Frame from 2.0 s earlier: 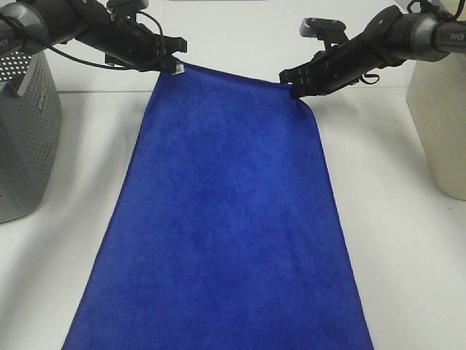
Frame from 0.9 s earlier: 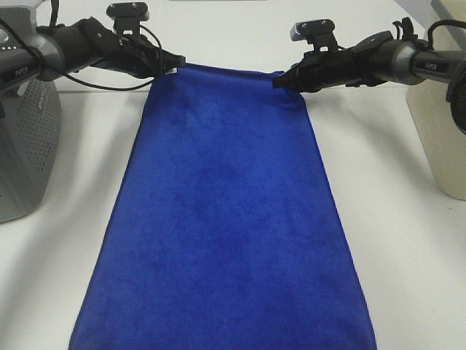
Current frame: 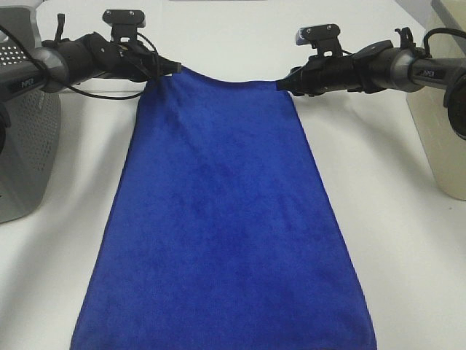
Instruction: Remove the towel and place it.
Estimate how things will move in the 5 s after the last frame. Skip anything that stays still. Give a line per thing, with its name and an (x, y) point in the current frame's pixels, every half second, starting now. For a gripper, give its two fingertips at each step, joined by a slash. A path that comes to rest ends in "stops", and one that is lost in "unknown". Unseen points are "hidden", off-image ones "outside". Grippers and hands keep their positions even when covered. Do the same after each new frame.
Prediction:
left gripper: (178, 71)/(181, 66) (172, 78)/(181, 67) (169, 67)/(179, 56) (169, 64)/(179, 54) (169, 57)/(178, 48) (168, 48)/(177, 37) (169, 52)/(178, 41) (169, 50)/(178, 39) (170, 48)/(178, 37) (169, 44)/(178, 33) (165, 30)/(175, 19)
right gripper: (278, 88)/(276, 83) (280, 90)/(276, 82) (276, 90)/(271, 83) (282, 89)/(277, 83) (289, 90)/(285, 84) (268, 88)/(264, 81) (229, 93)/(226, 85) (211, 85)/(205, 78) (210, 105)/(204, 97) (214, 109)/(208, 101) (214, 109)/(209, 101)

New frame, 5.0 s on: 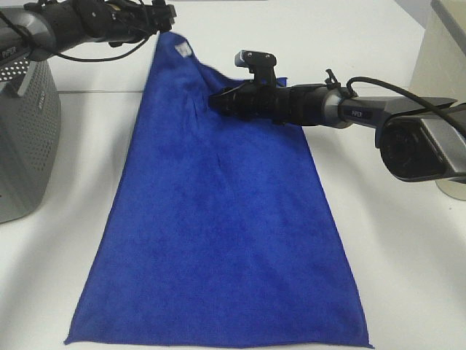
blue towel: (220, 219) (221, 224) (221, 228) stops
left gripper: (165, 30)/(175, 19) (163, 23)/(173, 13) (161, 17)/(171, 8) outside outside outside outside outside outside outside outside
right gripper: (214, 109)/(209, 101) (219, 107)/(214, 99) (224, 106)/(218, 97) outside outside outside outside outside outside outside outside

